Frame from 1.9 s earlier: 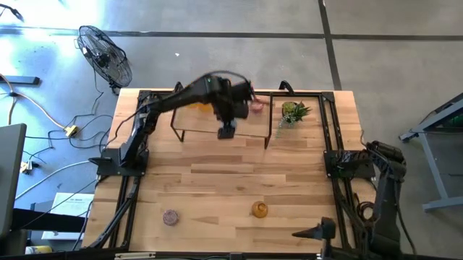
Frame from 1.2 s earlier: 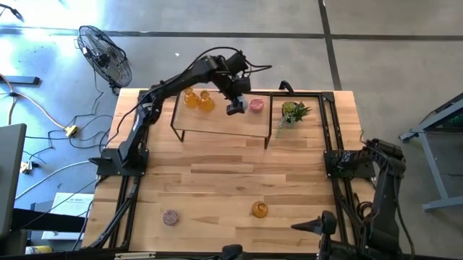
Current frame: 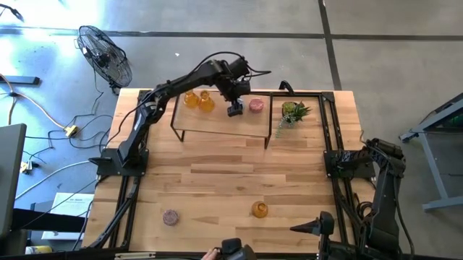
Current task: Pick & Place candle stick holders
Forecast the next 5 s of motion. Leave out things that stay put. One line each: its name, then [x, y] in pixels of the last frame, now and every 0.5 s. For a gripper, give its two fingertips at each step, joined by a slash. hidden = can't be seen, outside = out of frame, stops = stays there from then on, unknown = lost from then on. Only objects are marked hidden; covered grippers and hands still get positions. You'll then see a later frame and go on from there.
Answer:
robot's left gripper: [240, 102]/[242, 114] [242, 98]/[244, 111] [245, 99]/[245, 113] [242, 143]/[237, 161] [230, 189]/[224, 211] [228, 203]/[220, 222] [228, 197]/[219, 215] stops
robot's right gripper: [287, 259]/[290, 229] [287, 257]/[290, 227] [287, 257]/[290, 227] [286, 257]/[289, 226] outside/[277, 234] [269, 241]/[277, 219] [264, 221]/[274, 202] [257, 215]/[266, 198] [252, 214]/[262, 196] [253, 211]/[261, 197] [254, 208]/[259, 200]

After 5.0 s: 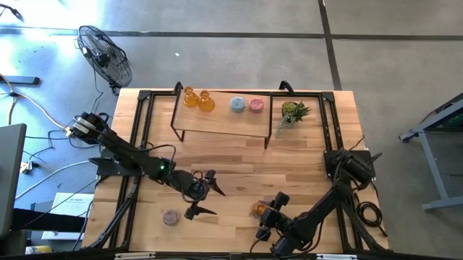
amber glass candlestick holder: [260, 209] [256, 210] [242, 214] [239, 213] [235, 210] [234, 210] [234, 211] [233, 212] [222, 184] [196, 142] [197, 126]
robot's left gripper: [225, 197]/[217, 215] [226, 197]/[218, 214] [237, 199]/[229, 218] [239, 200]/[232, 219] [239, 202]/[231, 220] [246, 208]/[238, 226] [246, 210]/[240, 224] [245, 210]/[239, 223] [240, 185]/[238, 195] [203, 131]/[205, 139] [204, 106]/[207, 113]
robot's right gripper: [254, 208]/[259, 200] [252, 210]/[255, 202] [239, 218]/[241, 209] [235, 217]/[236, 208] [231, 214]/[232, 204] [229, 213]/[230, 204] [230, 215]/[231, 206] [234, 226]/[235, 207] [261, 241]/[263, 219] [270, 247]/[271, 225] [269, 248]/[271, 225]

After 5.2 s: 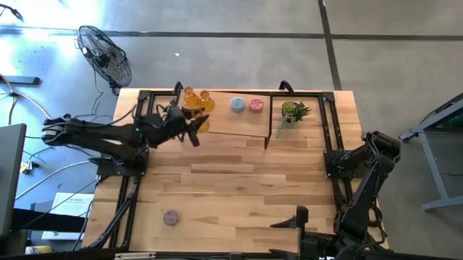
robot's left gripper: [206, 109]/[209, 114] [199, 105]/[203, 109] [197, 102]/[200, 106] [197, 101]/[203, 107] [197, 97]/[202, 104] [190, 99]/[194, 108] [183, 112]/[185, 123] [182, 113]/[185, 128] [183, 114]/[186, 137] [193, 143]/[189, 164] [179, 171]/[170, 193]
robot's right gripper: [270, 250]/[271, 228] [267, 247]/[268, 225] [260, 246]/[260, 224] stops

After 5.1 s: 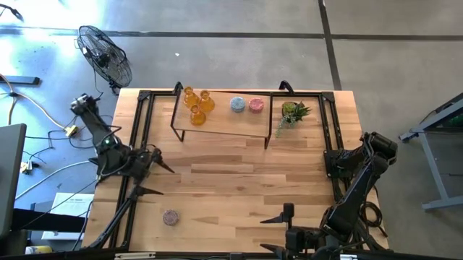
robot's left gripper: [175, 173]/[165, 194] [172, 183]/[161, 201] [167, 197]/[152, 212] [170, 193]/[159, 210] [170, 198]/[158, 214] [171, 199]/[159, 215] [169, 199]/[156, 214] [168, 203]/[154, 217] [171, 205]/[156, 218] stops

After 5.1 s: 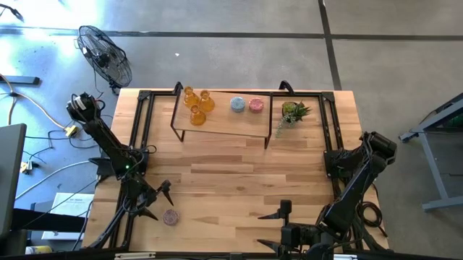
robot's left gripper: [173, 207]/[158, 221] [173, 209]/[158, 222] [174, 210]/[159, 223] [175, 211]/[160, 224] [178, 209]/[163, 223] [179, 212]/[163, 225] [180, 215]/[164, 227] stops

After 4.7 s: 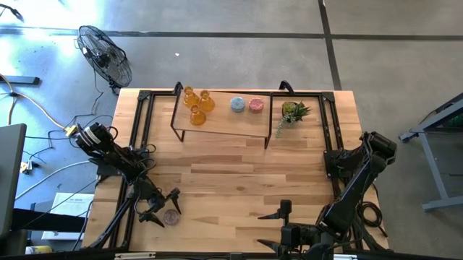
robot's left gripper: [180, 216]/[164, 228] [181, 217]/[165, 229] [183, 219]/[167, 230] [185, 219]/[169, 231] [186, 221]/[171, 233] stops

